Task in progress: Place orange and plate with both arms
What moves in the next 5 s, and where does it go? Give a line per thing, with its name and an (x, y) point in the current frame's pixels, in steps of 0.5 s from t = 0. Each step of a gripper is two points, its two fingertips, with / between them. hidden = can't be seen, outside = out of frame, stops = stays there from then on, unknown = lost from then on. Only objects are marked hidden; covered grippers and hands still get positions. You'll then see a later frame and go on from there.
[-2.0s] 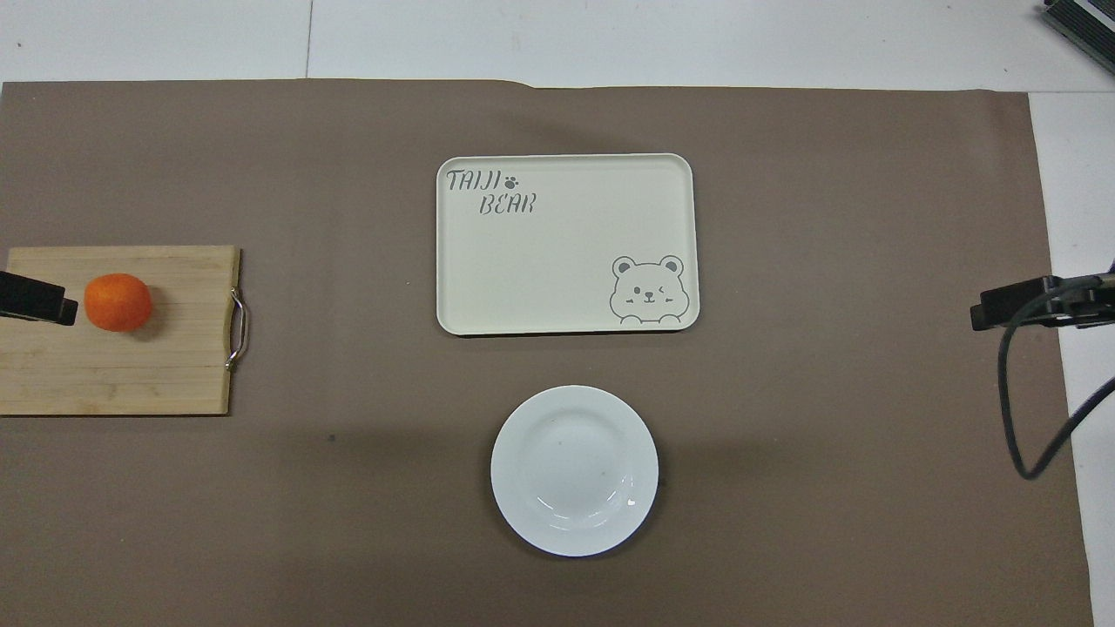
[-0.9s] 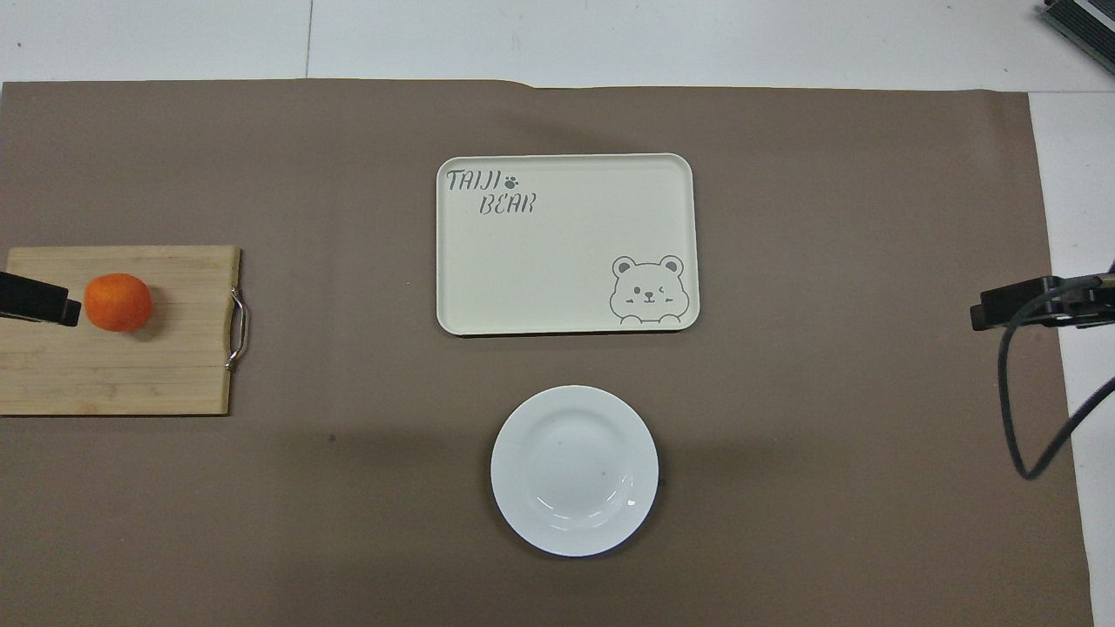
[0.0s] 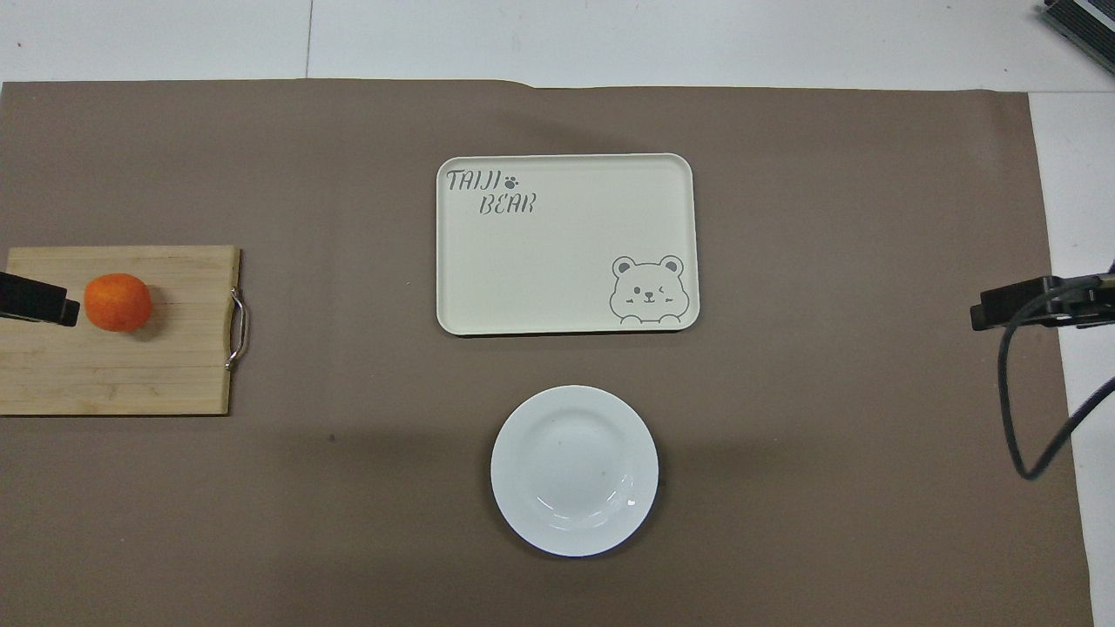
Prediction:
robot's left gripper: (62, 311)/outside (63, 312)/outside (60, 312)/outside (44, 313)/outside (63, 279)/outside (82, 259)/(2, 256) (132, 264)/(62, 261) (145, 282)/(78, 278) (153, 290)/(88, 286) stops

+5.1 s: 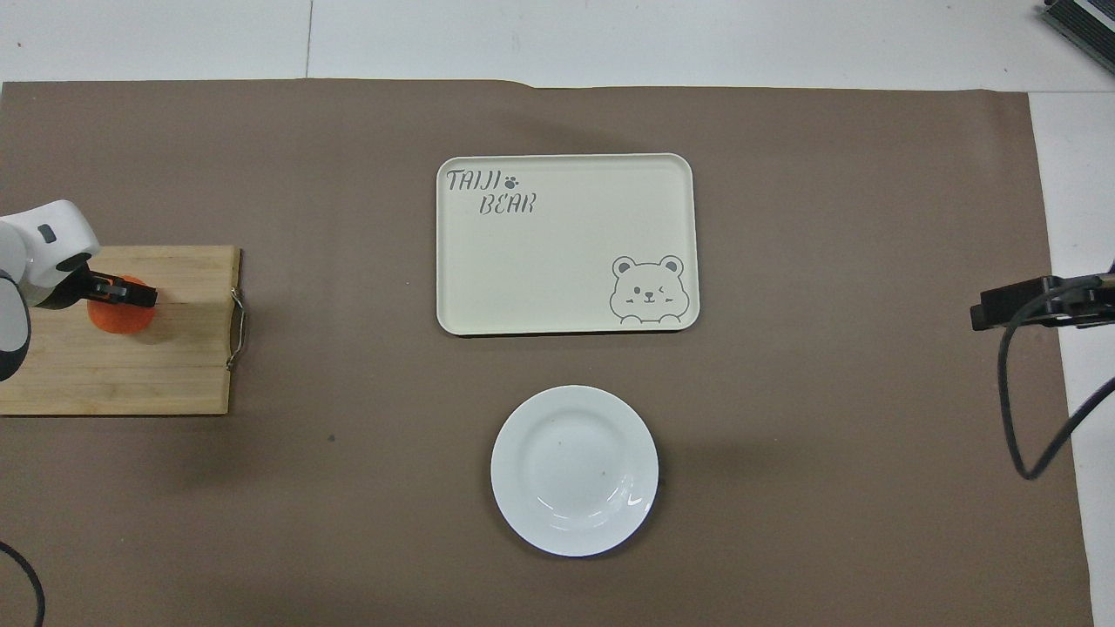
orange: (122, 305) (124, 313) (183, 330) (266, 360) (359, 392) (469, 429) (540, 455) (553, 468) (565, 476) stops
robot's left gripper: (146, 296)/(96, 286) (148, 302)/(97, 294) (210, 315)/(153, 310) (305, 343)/(245, 343) (388, 368)/(327, 371) (488, 396)/(428, 403) (567, 428)/(514, 436) (580, 445)/(529, 453) (596, 450)/(532, 461) (538, 409)/(466, 423) (363, 321)/(282, 326)
robot's right gripper: (1078, 317)/(980, 318) (1078, 317)/(980, 318) (1078, 317)/(980, 318) (1075, 316)/(978, 318) (1074, 317)/(977, 319) (1069, 325)/(972, 328) (1062, 349)/(967, 351) (961, 364)/(885, 363) (850, 393)/(792, 396) (743, 405)/(696, 404) (694, 427)/(659, 432)

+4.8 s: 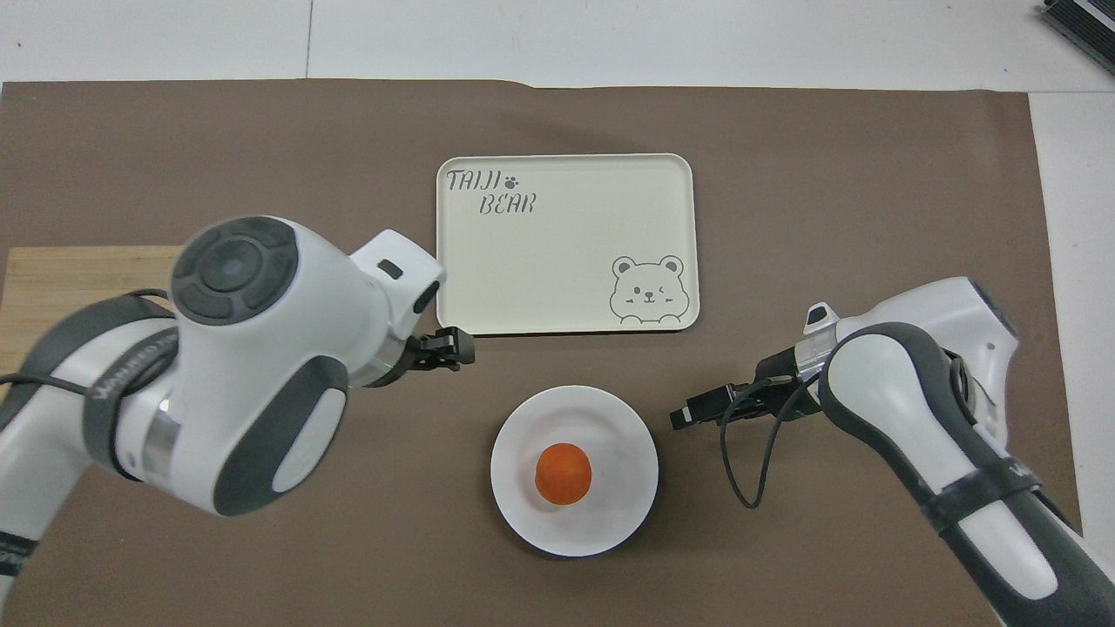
orange: (563, 474) (563, 474) (558, 475) (525, 480) (540, 463) (551, 457) (613, 424) (682, 377) (732, 355) (678, 299) (605, 256)
white round plate: (575, 470) (575, 470) (566, 475) (557, 480) (577, 477) (591, 456) (637, 399) (708, 351) (765, 338) (713, 287) (641, 251)
robot's left gripper: (448, 357)/(371, 368) (259, 306)/(174, 303) (130, 317)/(32, 306) (100, 326)/outside (79, 322)/outside (85, 323)/outside (82, 322)/outside (91, 315)/outside (82, 295)/outside stops
robot's right gripper: (714, 418)/(675, 421) (667, 433)/(631, 439) (637, 453)/(610, 461) (622, 470)/(619, 471) (641, 471)/(639, 471) (658, 451)/(656, 451) (699, 396)/(698, 396) (777, 356)/(776, 356) (831, 347)/(830, 347) (775, 305)/(775, 304) (700, 273)/(698, 272)

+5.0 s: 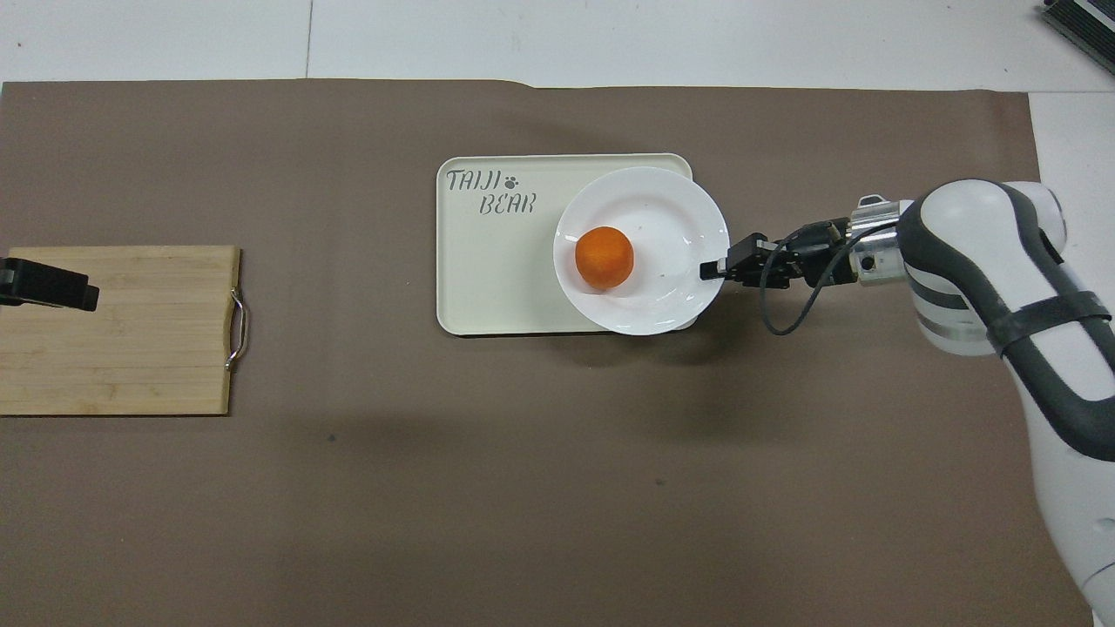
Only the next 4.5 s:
orange: (605, 256) (548, 225) (532, 238) stops
white round plate: (641, 251) (583, 223) (565, 231) stops
robot's right gripper: (700, 273)/(698, 272) (638, 250)/(637, 248) (635, 256)/(626, 248) (753, 241)/(713, 235) (865, 204)/(810, 212) (933, 201)/(868, 209) (987, 240)/(911, 241) (1041, 279)/(954, 281) (1056, 278)/(967, 279) (1053, 277)/(964, 279)

